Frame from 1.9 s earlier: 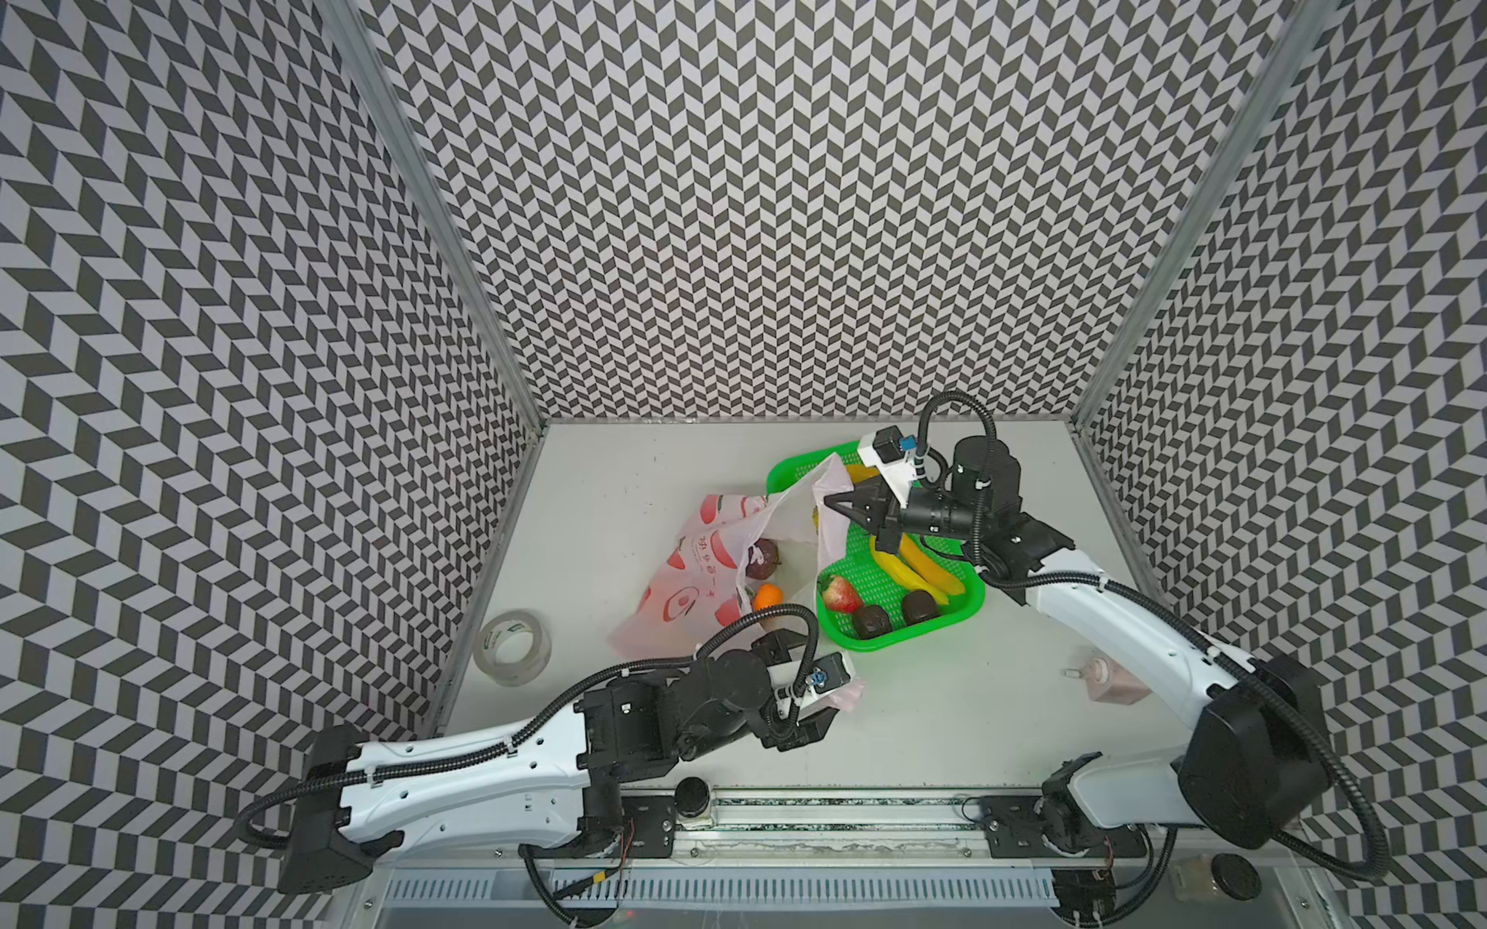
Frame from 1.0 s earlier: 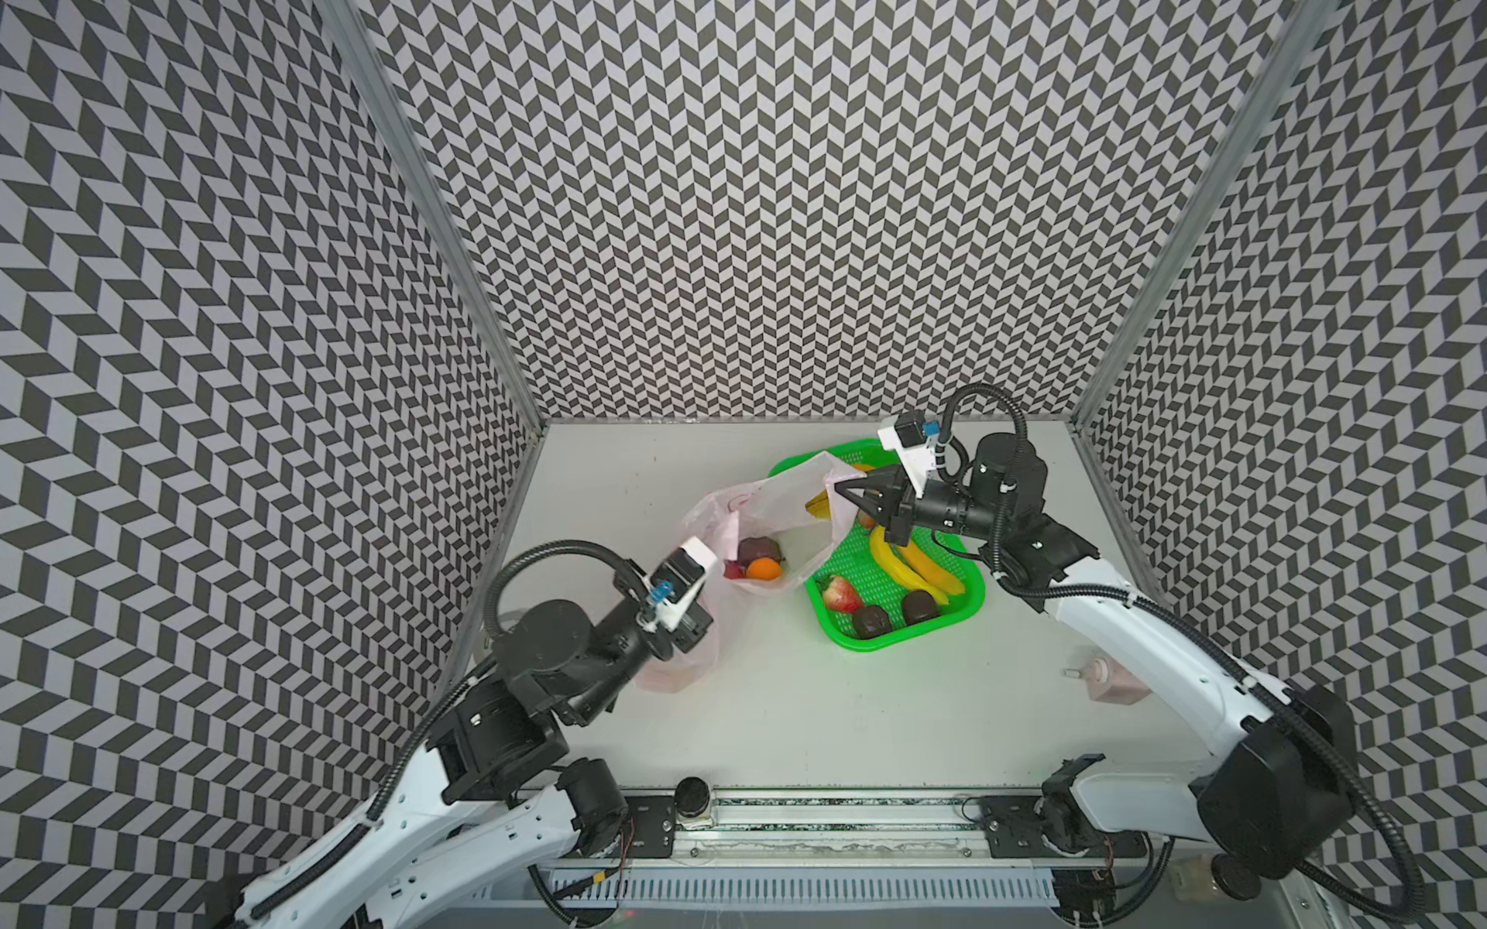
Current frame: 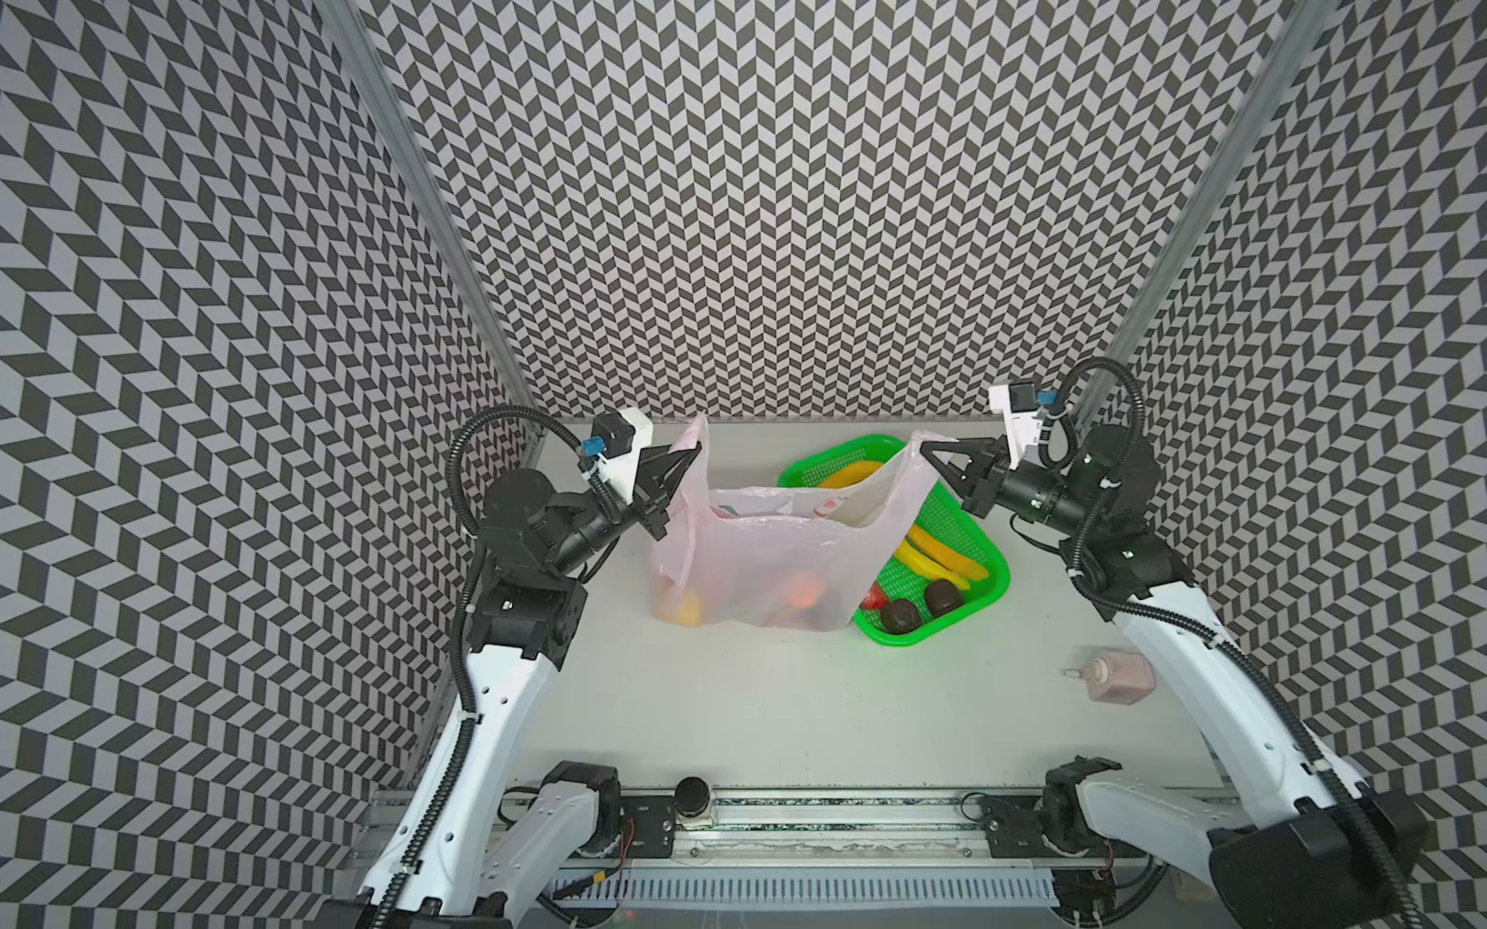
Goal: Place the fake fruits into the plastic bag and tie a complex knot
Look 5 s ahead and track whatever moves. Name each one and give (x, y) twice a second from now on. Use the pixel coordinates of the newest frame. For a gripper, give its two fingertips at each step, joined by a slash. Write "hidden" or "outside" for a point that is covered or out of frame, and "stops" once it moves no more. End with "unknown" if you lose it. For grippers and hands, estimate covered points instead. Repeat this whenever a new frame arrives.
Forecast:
pink plastic bag: (781, 548) (815, 553) (816, 569) (817, 586) stops
robot's left gripper: (697, 442)/(699, 443) (721, 450)/(722, 451) (733, 477)/(734, 478) (742, 487)/(743, 488) (750, 505)/(750, 507) (754, 512)/(754, 514) (759, 511)/(761, 522) (772, 526)/(773, 527) (777, 541)/(779, 547) (786, 557)/(789, 563) (780, 553)/(781, 554)
robot's right gripper: (924, 444)/(925, 443) (956, 426)/(958, 425) (927, 444)/(944, 434) (925, 426)/(954, 397) (776, 512)/(790, 467) (740, 517)/(745, 488) (739, 491)/(740, 488) (753, 477)/(754, 475) (767, 459)/(768, 457) (776, 449)/(777, 447) (802, 443)/(811, 424)

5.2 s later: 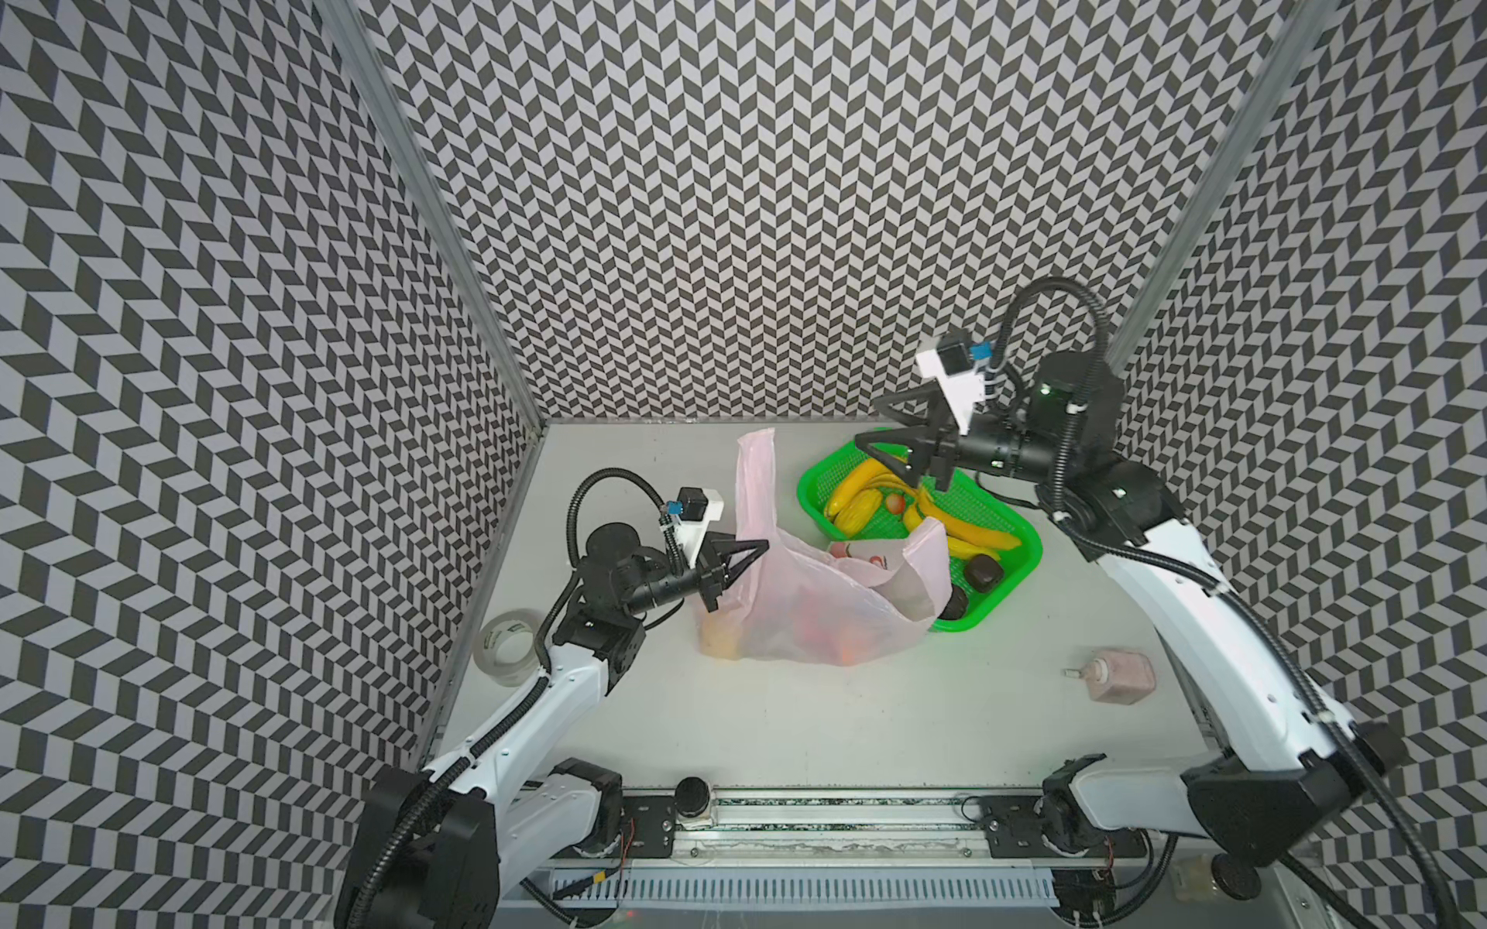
robot's left gripper: (768, 543)/(768, 544) (758, 537)/(758, 538) (758, 536)/(758, 537) (757, 530)/(757, 531) (725, 506)/(739, 521) (710, 476)/(733, 512) (853, 504)/(869, 554) (849, 458)/(872, 497) (870, 475)/(877, 488) (855, 471)/(855, 472) (857, 479)/(857, 481)
robot's right gripper: (857, 437)/(874, 405) (936, 523)/(962, 451) (902, 554)/(905, 499) (895, 506)/(896, 503) (888, 476)/(889, 474) (887, 470)/(888, 468) (886, 470)/(887, 468) (885, 474)/(886, 472) (884, 478)/(885, 476) (907, 512)/(914, 463) (864, 529)/(859, 465)

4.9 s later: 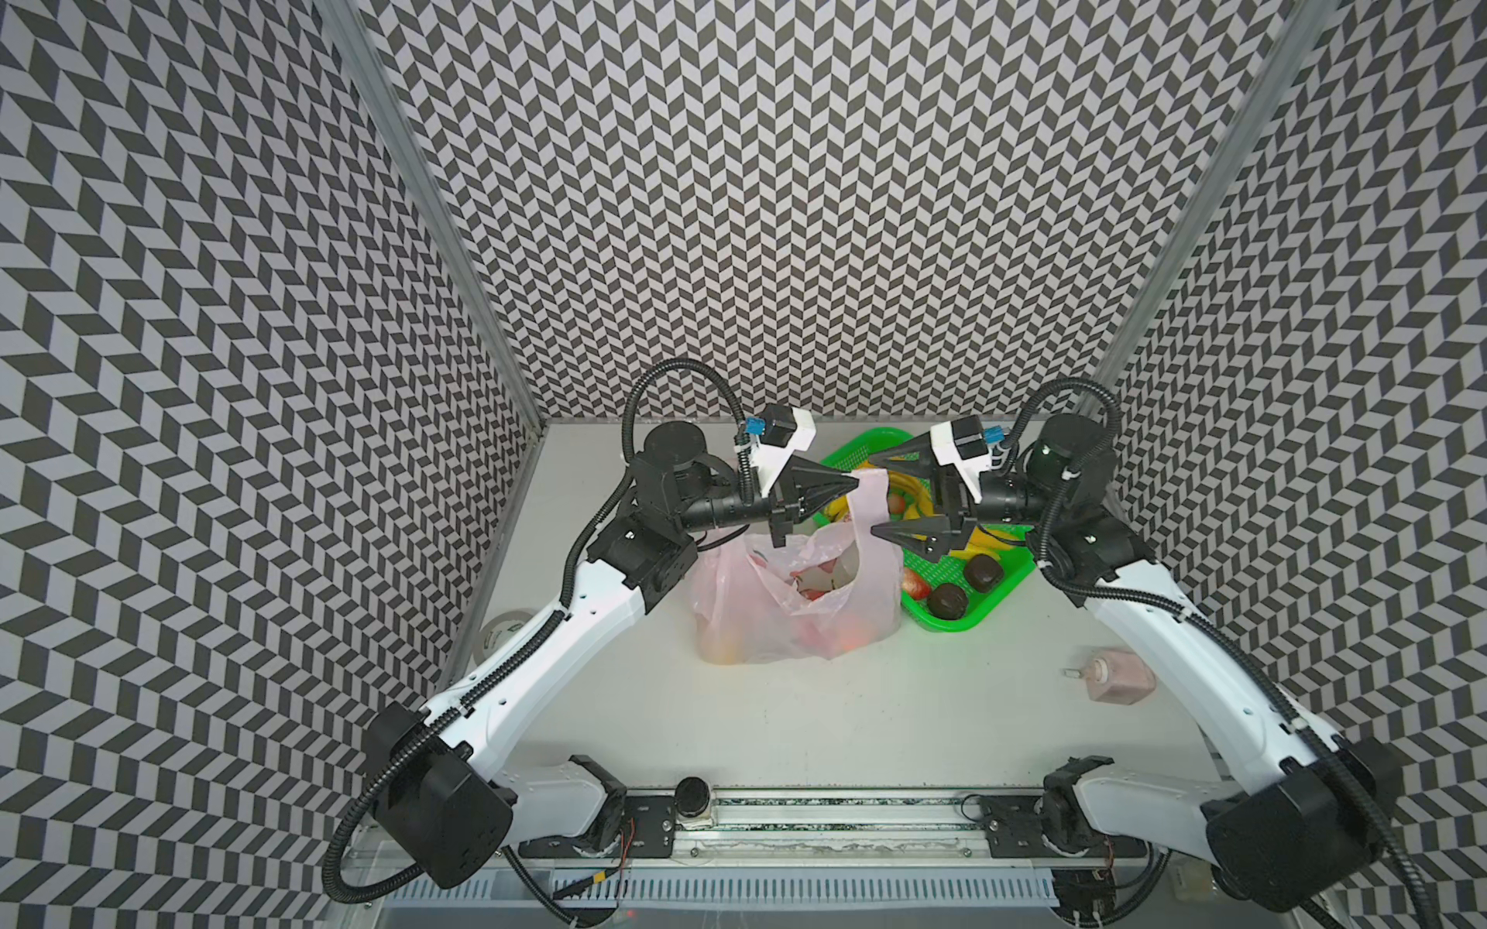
robot's left gripper: (856, 478)/(857, 480) (855, 481)/(856, 483) (849, 475)/(849, 476) (844, 470)/(846, 475) (814, 441)/(826, 477) (723, 430)/(750, 481) (686, 519)/(730, 565) (692, 516)/(739, 554) (707, 515)/(736, 540) (731, 522)/(732, 523) (730, 524)/(731, 524)
robot's right gripper: (871, 528)/(869, 462) (849, 517)/(846, 502) (845, 543)/(844, 536) (844, 554)/(844, 551) (847, 545)/(847, 543) stops

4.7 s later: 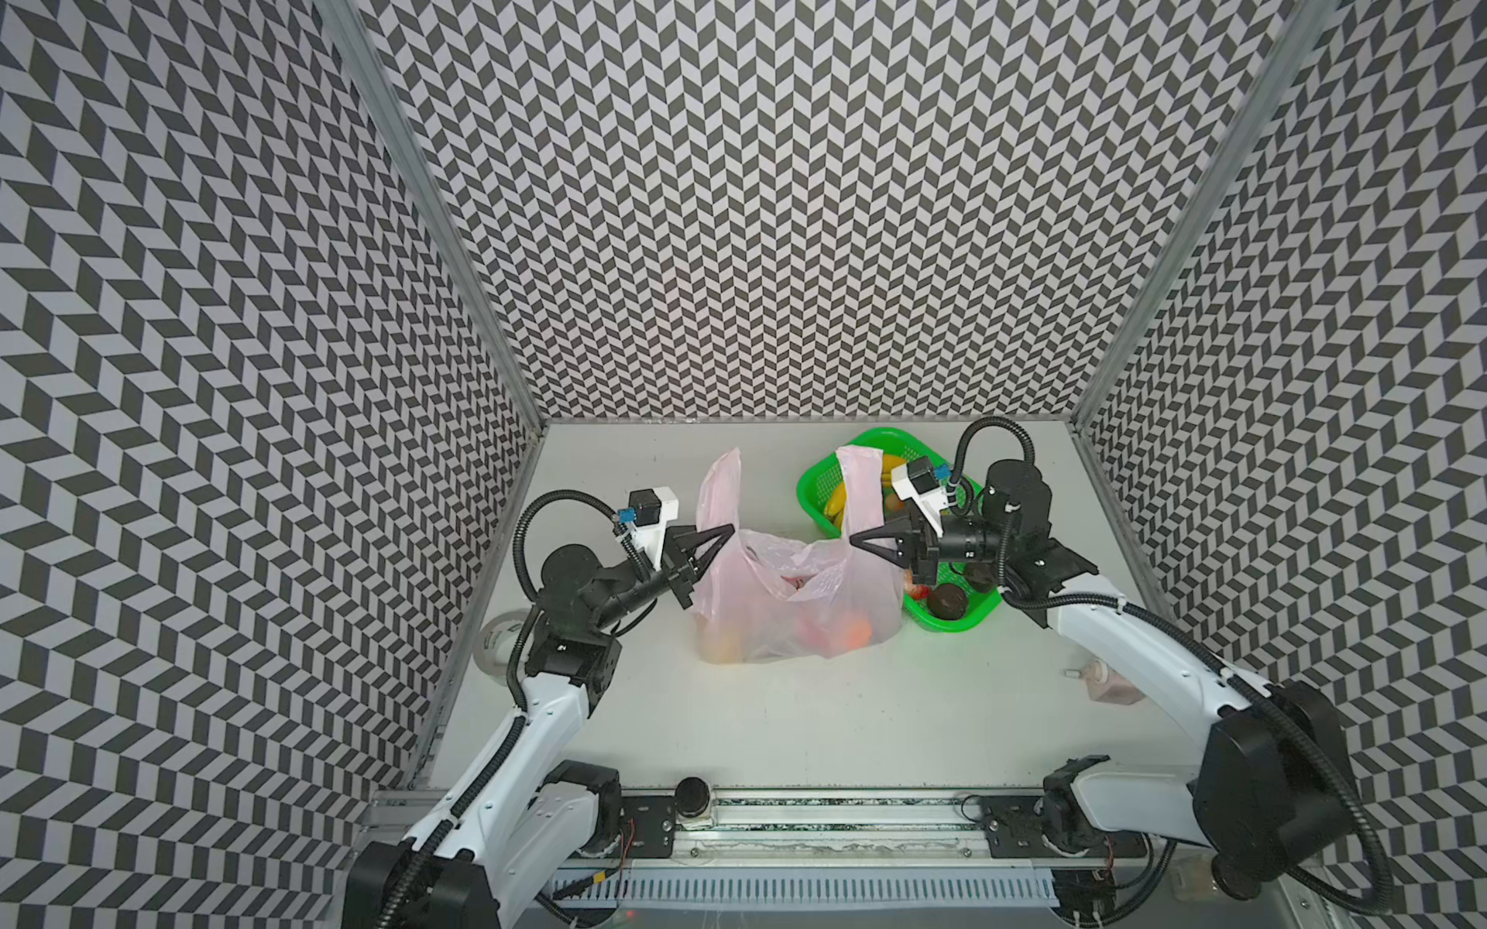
robot's left gripper: (730, 524)/(731, 525) (730, 520)/(730, 521) (729, 521)/(730, 522) (735, 525)/(735, 526) (757, 537)/(758, 538) (777, 543)/(777, 545) stops
robot's right gripper: (851, 538)/(851, 536) (852, 530)/(852, 528) (856, 518)/(857, 516) (855, 518)/(856, 517) (832, 518)/(833, 516) (825, 530)/(825, 528) (822, 536)/(823, 529) (820, 547)/(822, 525) (818, 552)/(818, 513) (808, 553)/(808, 516) (807, 533)/(807, 531)

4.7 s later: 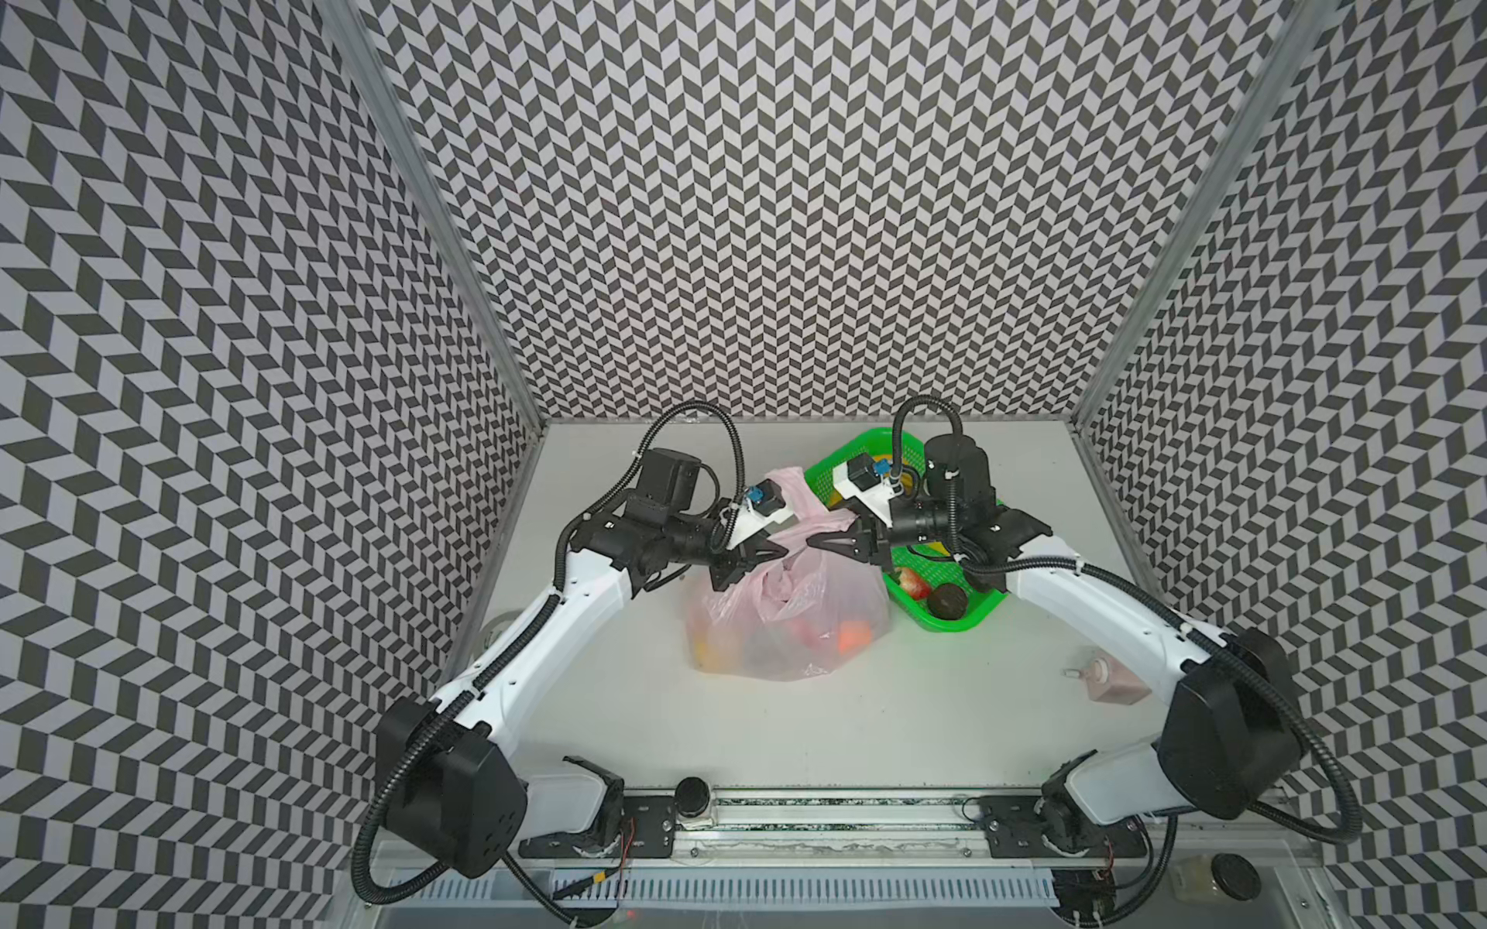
robot's left gripper: (786, 550)/(787, 552) (780, 540)/(784, 552) (760, 495)/(773, 532) (757, 471)/(770, 487) (807, 457)/(814, 480) (818, 476)/(818, 508) (818, 496)/(824, 531) (815, 509)/(822, 532) (818, 524)/(819, 525) (775, 477)/(783, 505) (792, 441)/(804, 472)
robot's right gripper: (806, 541)/(806, 526) (807, 532)/(807, 529) (807, 531)/(807, 529) (808, 532)/(808, 530) (809, 539)/(809, 536) (812, 530)/(812, 528) (822, 524)/(823, 522) stops

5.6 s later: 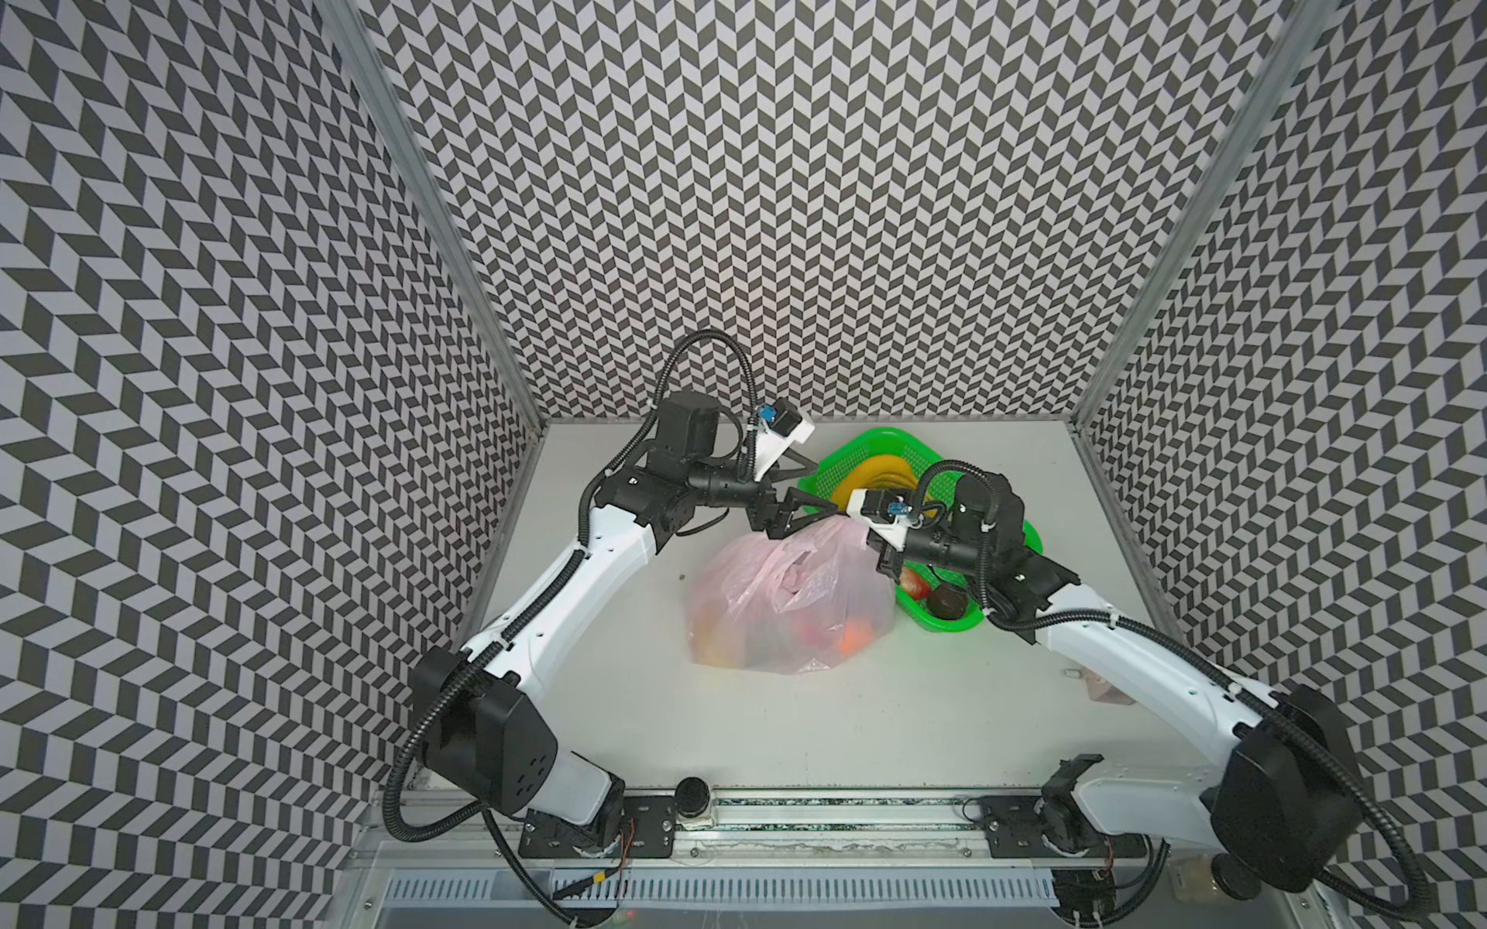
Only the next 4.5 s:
robot's left gripper: (818, 469)/(837, 508) (817, 490)/(835, 523) (824, 507)/(831, 522) stops
robot's right gripper: (827, 519)/(828, 517) (829, 518)/(829, 515) (830, 517)/(831, 514) (830, 517)/(831, 514) (833, 547)/(849, 503) (866, 558)/(886, 489) (844, 545)/(859, 488) (828, 545)/(839, 499) (829, 560)/(838, 499) (827, 547)/(838, 501)

